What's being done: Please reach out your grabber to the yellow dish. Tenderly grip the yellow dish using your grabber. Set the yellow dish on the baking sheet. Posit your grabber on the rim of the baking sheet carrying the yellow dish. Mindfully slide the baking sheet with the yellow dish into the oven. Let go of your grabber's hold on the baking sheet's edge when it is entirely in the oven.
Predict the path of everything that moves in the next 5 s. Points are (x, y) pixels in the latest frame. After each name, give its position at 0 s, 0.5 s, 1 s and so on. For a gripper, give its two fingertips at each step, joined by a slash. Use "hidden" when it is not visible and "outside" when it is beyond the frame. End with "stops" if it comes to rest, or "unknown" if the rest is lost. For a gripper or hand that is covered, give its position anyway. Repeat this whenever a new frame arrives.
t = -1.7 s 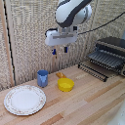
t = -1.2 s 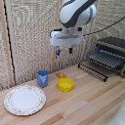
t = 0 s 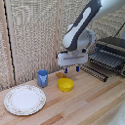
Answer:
yellow bowl: (66, 85) (66, 85) (66, 85) (65, 85) (65, 82) (65, 71) (66, 60) (68, 50) (78, 49) (87, 48) (95, 50)
gripper: (78, 70)/(68, 71) (79, 78)/(69, 80) (79, 84)/(69, 86) (77, 85)/(70, 86) (73, 83)/(72, 83) (73, 71)/(72, 71) (71, 59)/(71, 59) (76, 50)/(76, 50) (85, 49)/(85, 49) (95, 50)/(95, 50) (105, 51)/(105, 51)

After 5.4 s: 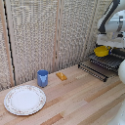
yellow bowl: (101, 51) (101, 53) (102, 55) stops
gripper: (111, 53)/(111, 53) (113, 53)/(113, 53) (112, 53)/(111, 53) (116, 52)/(109, 51) (121, 42)/(110, 41) (118, 33)/(106, 33) (115, 26)/(103, 27) (117, 22)/(104, 23) (118, 18)/(105, 21) (121, 15)/(108, 20) (123, 13)/(111, 20)

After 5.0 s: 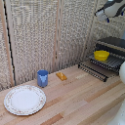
gripper: (123, 13)/(111, 20) (120, 15)/(108, 23) (115, 19)/(105, 28) (111, 22)/(103, 32) (103, 31)/(98, 41) (94, 42)/(91, 51) (96, 51)/(92, 60) (97, 58)/(93, 66) (98, 58)/(94, 66) (99, 60)/(96, 65) (98, 61)/(97, 63)

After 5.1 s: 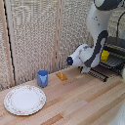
yellow bowl: (102, 55) (103, 53) (103, 54) (103, 54) (104, 53) (105, 53) (105, 53) (107, 53) (109, 52) (111, 51) hidden
metal baking sheet: (107, 59) (108, 56) (108, 57) (109, 58) (109, 57) (110, 57) (111, 57) (112, 56) (114, 55) (117, 54) (119, 54)
gripper: (98, 60)/(97, 62) (97, 57)/(97, 57) (97, 59)/(97, 59) (97, 60)/(97, 60) (98, 57)/(98, 58) (99, 58)/(98, 58) (100, 58)/(100, 58) (100, 58)/(100, 58) (104, 57)/(104, 58) (107, 56)/(107, 57) (107, 56)/(107, 57)

